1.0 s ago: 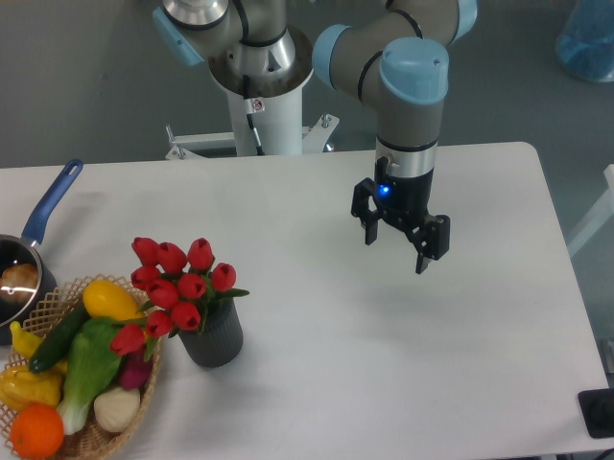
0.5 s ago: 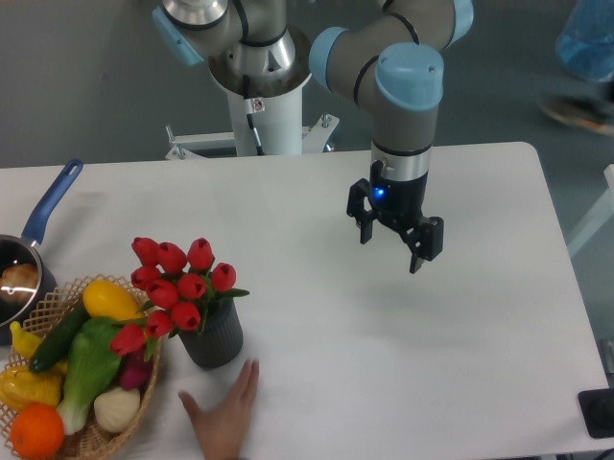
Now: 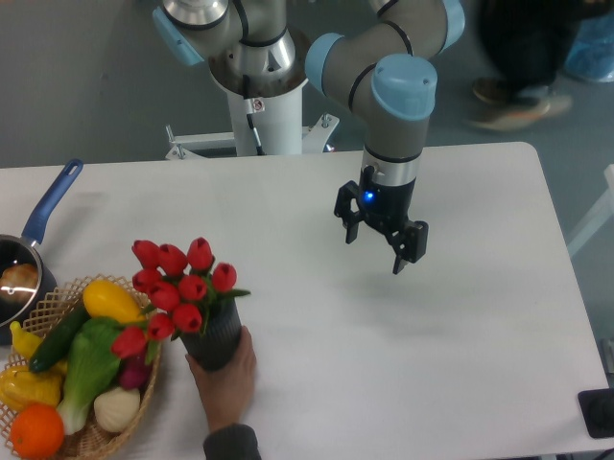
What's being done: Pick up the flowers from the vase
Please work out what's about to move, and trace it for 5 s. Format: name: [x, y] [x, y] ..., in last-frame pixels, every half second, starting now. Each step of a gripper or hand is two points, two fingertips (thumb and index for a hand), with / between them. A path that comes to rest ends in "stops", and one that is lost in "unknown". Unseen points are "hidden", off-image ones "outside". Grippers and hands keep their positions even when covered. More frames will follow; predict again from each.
red tulip bouquet: [179, 298] [244, 352] [241, 349] [240, 349] [240, 349] [228, 341] [227, 343] [232, 338] [251, 307] [272, 274] [307, 247]
dark gray ribbed vase: [209, 329] [261, 370] [260, 368] [260, 368] [260, 368] [257, 369] [254, 364] [250, 360] stops
human hand: [187, 356]/[244, 327] [234, 396]/[293, 371] outside outside outside outside outside outside outside outside outside
gripper: [398, 270]/[354, 242] [379, 277]/[335, 248] [359, 302]/[309, 272] [316, 325]/[268, 285] [283, 346]/[238, 300] [258, 359]/[220, 317] [237, 341]/[236, 340] [242, 337]/[241, 336] [261, 308]/[260, 307] [272, 282]/[271, 280] [293, 262]/[292, 261]

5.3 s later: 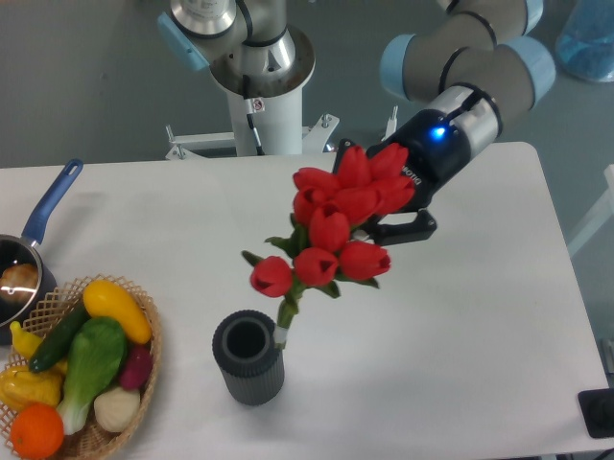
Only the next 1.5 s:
red tulip bouquet: [333, 230] [384, 251] [403, 281] [403, 291]
gripper: [322, 244]/[321, 243] [386, 266]/[386, 266] [400, 283]/[400, 283] [407, 273]/[407, 273]

